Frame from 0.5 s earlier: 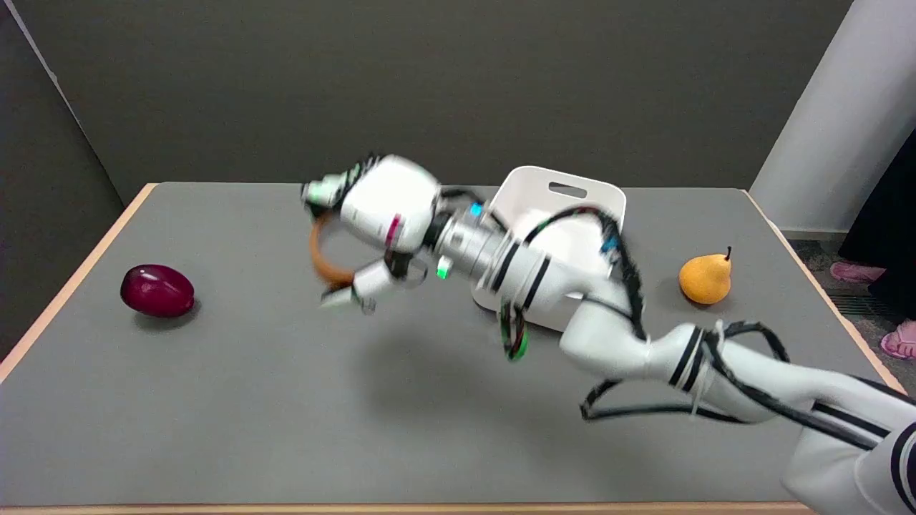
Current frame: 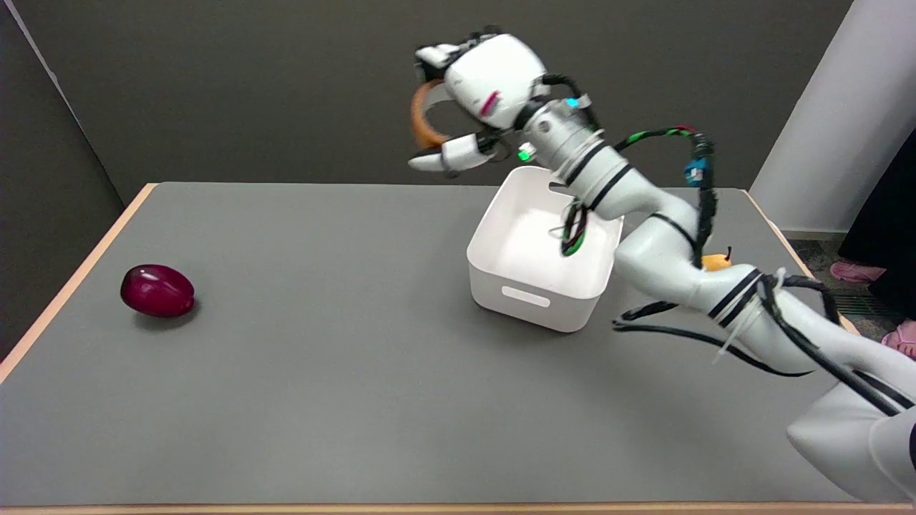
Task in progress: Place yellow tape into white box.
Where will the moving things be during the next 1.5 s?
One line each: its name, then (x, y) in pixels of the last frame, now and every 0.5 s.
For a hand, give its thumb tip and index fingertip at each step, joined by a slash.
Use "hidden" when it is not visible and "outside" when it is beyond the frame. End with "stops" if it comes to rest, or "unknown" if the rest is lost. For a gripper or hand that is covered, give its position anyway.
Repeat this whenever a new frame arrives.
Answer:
yellow tape roll: (442, 114) (532, 149) (557, 209) (557, 240)
white five-fingered robot hand: (411, 163)/(424, 73) (502, 183)/(522, 114) (531, 237)/(547, 176) (538, 225)/(534, 164)

